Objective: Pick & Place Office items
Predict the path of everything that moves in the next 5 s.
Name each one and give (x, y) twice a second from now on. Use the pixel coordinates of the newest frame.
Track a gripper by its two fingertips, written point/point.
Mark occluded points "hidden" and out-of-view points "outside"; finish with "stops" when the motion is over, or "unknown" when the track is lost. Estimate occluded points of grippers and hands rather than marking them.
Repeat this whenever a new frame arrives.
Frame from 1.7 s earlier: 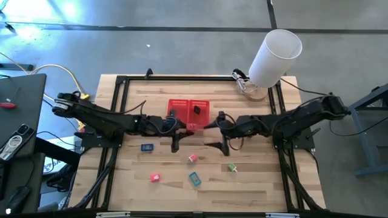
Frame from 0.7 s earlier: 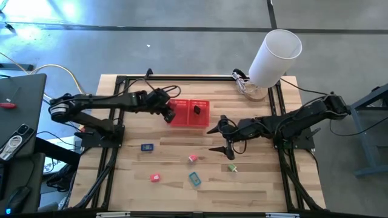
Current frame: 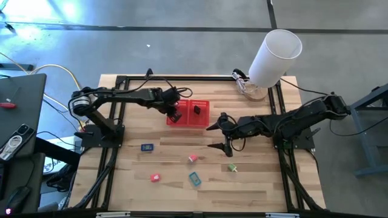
robot's left gripper: (171, 109)/(174, 111) (173, 111)/(176, 113) (173, 110)/(177, 114) (176, 108)/(180, 112) (171, 107)/(175, 112) (164, 107)/(167, 112) (164, 114)/(168, 120) (165, 117)/(168, 123) (168, 123)/(171, 130) (169, 128)/(171, 134) (169, 128)/(171, 134)
robot's right gripper: (207, 145)/(206, 131) (207, 145)/(206, 131) (207, 145)/(206, 131) (207, 145)/(206, 131) (211, 150)/(208, 136) (216, 146)/(215, 132) (231, 144)/(236, 134) (247, 128)/(259, 124) (246, 131)/(258, 128) (245, 133)/(257, 130) (243, 133)/(254, 131)

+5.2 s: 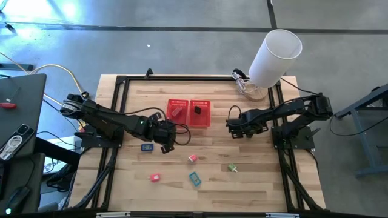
black and white stamp: hidden hidden hidden hidden (214, 133) (208, 133) (206, 132) (204, 131) stops
robot's left gripper: (169, 128)/(171, 134) (169, 128)/(171, 134) (169, 128)/(171, 134) (170, 125)/(173, 132) (183, 125)/(184, 132) (195, 124)/(196, 131) (200, 126)/(201, 133) (197, 129)/(197, 136) (197, 127)/(197, 134) (200, 130)/(200, 137) (204, 129)/(203, 136)
robot's right gripper: (244, 134)/(253, 132) (245, 135)/(251, 133) (241, 134)/(245, 132) (229, 130)/(232, 128) (212, 134)/(214, 131) (206, 135)/(208, 131) (204, 135)/(205, 131) (202, 134)/(203, 130) (200, 133)/(201, 129) stops

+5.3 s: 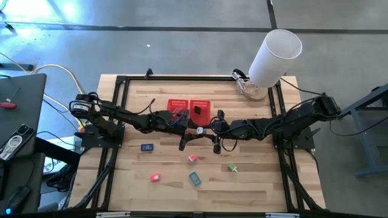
black and white stamp: (201, 130) (200, 130) (200, 131) (199, 131) (197, 132) (193, 134) stops
robot's left gripper: (204, 130)/(203, 137) (205, 129)/(204, 136) (204, 131)/(204, 136) (203, 130)/(204, 135) (196, 125)/(198, 130) (196, 129)/(197, 134) stops
robot's right gripper: (199, 132)/(200, 128) (199, 132)/(200, 127) (199, 135)/(199, 128) (208, 134)/(210, 124) (211, 131)/(215, 124) (199, 134)/(201, 127) (198, 132)/(200, 127) (196, 133)/(198, 128) (194, 134)/(195, 129) stops

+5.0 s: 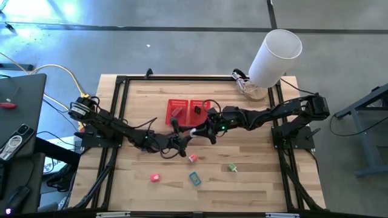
black and white stamp: (193, 133) (193, 125) (197, 122) (199, 123) (199, 124) (199, 127) (197, 126) (197, 126) (197, 125) hidden hidden
robot's left gripper: (195, 127)/(197, 133) (194, 135)/(195, 142) (189, 136)/(189, 144) (191, 134)/(191, 140) (195, 132)/(195, 142) (197, 124)/(199, 131) (200, 125)/(200, 133) (201, 124)/(201, 132) (201, 125)/(201, 130) (200, 124)/(201, 128) (187, 114)/(190, 118)
robot's right gripper: (193, 133)/(194, 130) (193, 127)/(194, 124) (197, 123)/(198, 118) (198, 127)/(200, 121) (199, 127)/(200, 121) (199, 130)/(200, 124) (197, 129)/(198, 123) (197, 129)/(198, 123) (197, 129)/(198, 123) (197, 136)/(199, 123) (202, 145)/(204, 130)

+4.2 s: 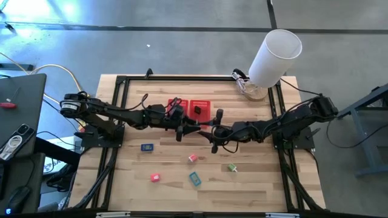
black and white stamp: (197, 125) hidden hidden hidden hidden hidden hidden hidden (179, 107) stops
robot's left gripper: (200, 125)/(201, 129) (197, 122)/(198, 126) (180, 108)/(183, 112) (173, 100)/(176, 103) (174, 101)/(177, 104) (176, 102)/(180, 105) (177, 102)/(180, 106) (177, 102)/(181, 106) (179, 106)/(182, 111) (177, 112)/(181, 120) (173, 120)/(175, 131)
robot's right gripper: (197, 130)/(198, 123) (199, 138)/(202, 124) (203, 145)/(204, 131) (203, 147)/(204, 133) (202, 148)/(202, 133) stops

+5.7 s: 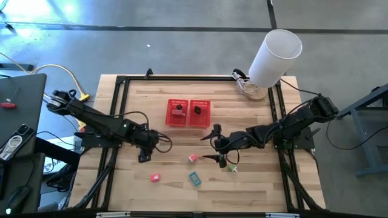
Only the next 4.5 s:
dark blue eraser: hidden hidden hidden hidden hidden hidden hidden hidden (181, 142) (182, 134)
robot's left gripper: (152, 141)/(152, 151) (147, 140)/(148, 150) (143, 141)/(144, 151) (144, 141)/(145, 151) (145, 142)/(146, 152) (144, 142)/(146, 152) (143, 143)/(144, 151) (145, 145)/(146, 150) (171, 144)/(172, 149) (179, 125)/(181, 130)
robot's right gripper: (202, 155)/(200, 140) (202, 155)/(200, 140) (201, 155)/(199, 140) (200, 152)/(199, 138) (201, 153)/(199, 138) (201, 153)/(199, 138) (201, 153)/(200, 138) (201, 152)/(200, 138) (199, 148)/(198, 134) (196, 134)/(200, 123)

